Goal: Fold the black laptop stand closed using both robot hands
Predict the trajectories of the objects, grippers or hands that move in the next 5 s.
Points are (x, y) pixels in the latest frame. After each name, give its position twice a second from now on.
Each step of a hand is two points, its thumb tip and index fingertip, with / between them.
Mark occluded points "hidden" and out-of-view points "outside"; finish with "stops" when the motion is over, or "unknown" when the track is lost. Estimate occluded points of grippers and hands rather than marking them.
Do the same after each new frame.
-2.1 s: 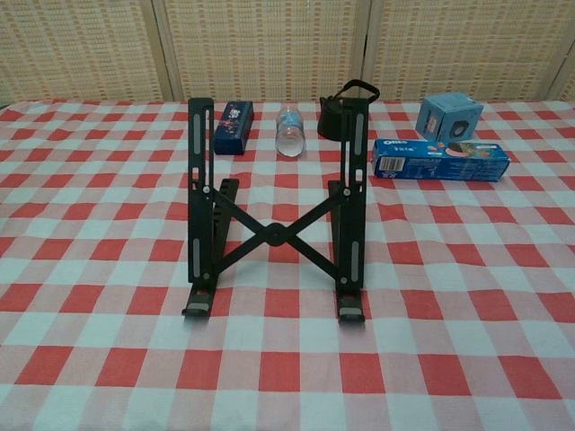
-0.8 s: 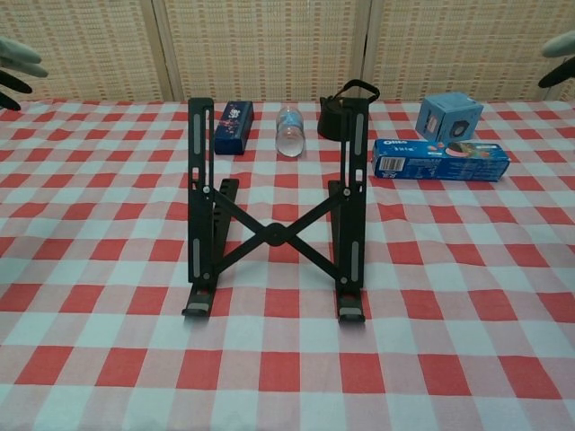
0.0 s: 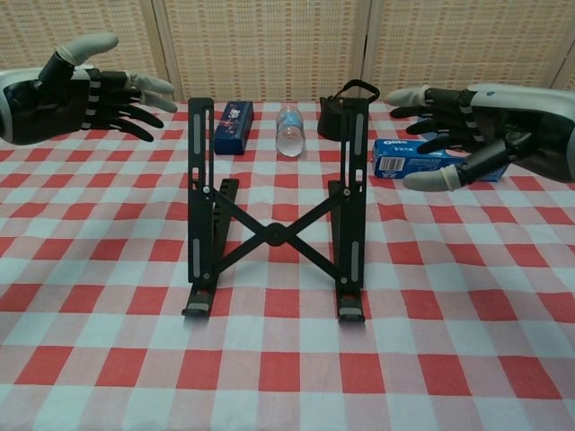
black folding laptop stand: (276, 222) (276, 222) (267, 223) (247, 228) (243, 235) (241, 242) (242, 241) (242, 241) (242, 241) (241, 241) (235, 242)
left robot hand: (118, 40)/(173, 89) (162, 47)/(210, 101) (168, 44)/(221, 108) (127, 29)/(196, 105) (81, 39)/(164, 106) (40, 67)/(134, 110) (66, 221)/(121, 148) (111, 255)/(155, 211) (148, 273)/(181, 235) (164, 283)/(191, 241) (168, 279)/(192, 244)
right robot hand: (403, 182)/(385, 100) (386, 166)/(376, 95) (348, 164)/(336, 98) (358, 175)/(326, 92) (390, 206)/(332, 98) (418, 242)/(341, 110) (412, 207)/(349, 89) (411, 212)/(367, 111) (383, 243)/(359, 179) (355, 234)/(332, 172) (356, 233)/(327, 172)

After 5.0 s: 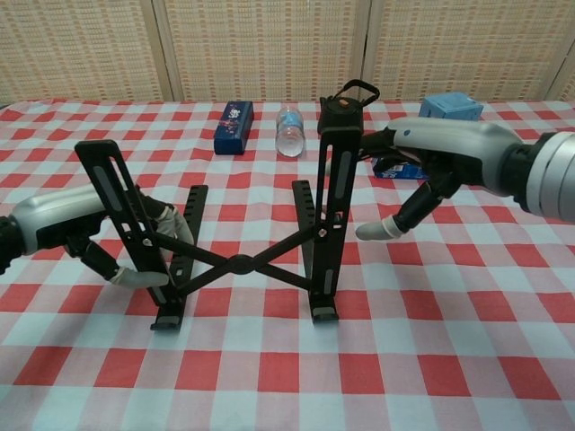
black folding laptop stand: (235, 242) (229, 240) (230, 239) (232, 238) (235, 237) (236, 235) (236, 233) (235, 232) (234, 231) (238, 229) (245, 226)
left robot hand: (168, 279)/(192, 244) (163, 273)/(187, 242) (163, 271)/(188, 241) (164, 269)/(189, 240) (165, 268)/(191, 238) (166, 266)/(192, 237) (167, 263)/(192, 235) (166, 262)/(191, 233) (164, 261)/(189, 232) (158, 250)/(189, 216) (146, 223)/(182, 172)
right robot hand: (356, 233)/(327, 172) (345, 248)/(318, 190) (336, 260)/(319, 204) (326, 264)/(319, 207) (331, 264)/(324, 203) (333, 270)/(327, 201) (328, 262)/(327, 202) (324, 261)/(325, 204) (323, 260)/(324, 204) (321, 249)/(312, 193) (328, 217)/(315, 147)

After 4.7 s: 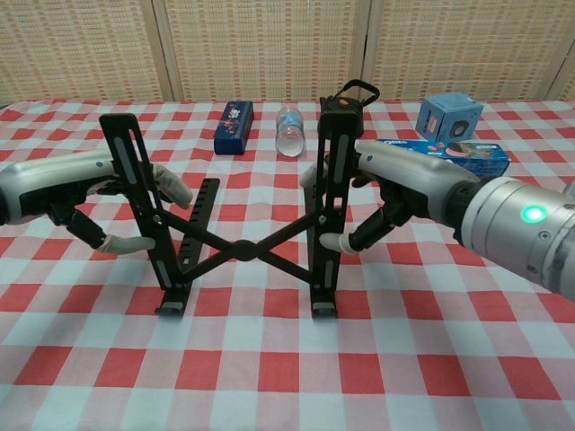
black folding laptop stand: (242, 229) (248, 223) (254, 238) (254, 241) (254, 241) (254, 241) (254, 241) (254, 241) (254, 241) (253, 240) (249, 239)
left robot hand: (155, 243)/(189, 205) (139, 205)/(176, 143) (104, 174)/(141, 108) (135, 192)/(179, 124) (168, 211)/(216, 146) (172, 216)/(219, 153) (176, 218)/(220, 154) (177, 221)/(220, 156) (178, 225)/(220, 159) (178, 228)/(220, 162) (177, 229)/(221, 164)
right robot hand: (320, 240)/(303, 184) (335, 198)/(326, 115) (357, 177)/(339, 67) (372, 204)/(309, 79) (367, 237)/(290, 133) (360, 251)/(284, 159) (347, 258)/(270, 175) (340, 261)/(262, 182) (336, 263)/(256, 186) (334, 263)/(253, 185) (329, 263)/(249, 184)

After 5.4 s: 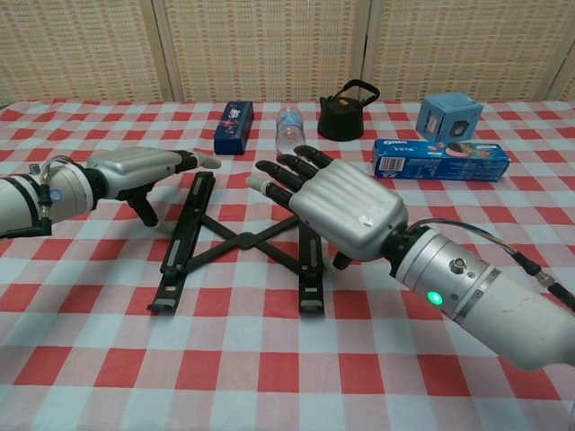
black folding laptop stand: (245, 238) (241, 234) (232, 229) (224, 230) (221, 244) stops
left robot hand: (175, 230)/(220, 165) (179, 234)/(225, 167) (179, 234)/(224, 167) (184, 235)/(226, 167) (169, 224)/(208, 153) (123, 192)/(157, 119) (101, 180)/(131, 106) (85, 179)/(112, 105) (68, 181)/(93, 106) (62, 182)/(87, 108) (61, 184)/(86, 110)
right robot hand: (323, 261)/(246, 181) (307, 257)/(231, 169) (288, 242)/(214, 150) (270, 238)/(192, 144) (260, 244)/(177, 143) (304, 254)/(192, 174) (309, 257)/(186, 219) (293, 264)/(171, 246) (274, 273)/(156, 268) (269, 274)/(159, 272) (265, 275)/(176, 275)

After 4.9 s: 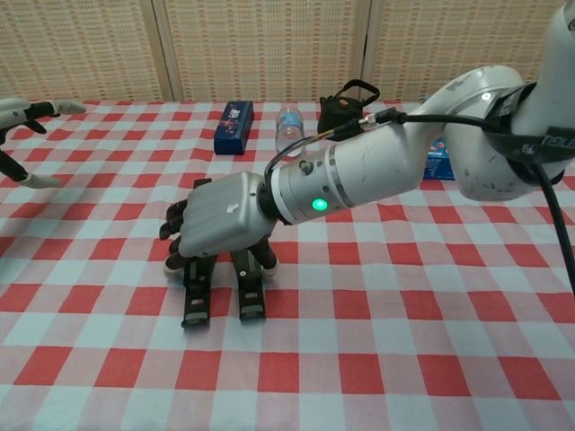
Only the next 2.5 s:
left robot hand: (61, 183)/(86, 110) (61, 185)/(86, 112) (63, 186)/(88, 112) (60, 181)/(86, 107) (32, 165)/(53, 87) outside
right robot hand: (267, 275)/(170, 277) (260, 275)/(192, 272) (257, 274)/(195, 271) (263, 260)/(150, 235) (332, 173)/(244, 93) (522, 110)/(486, 34)

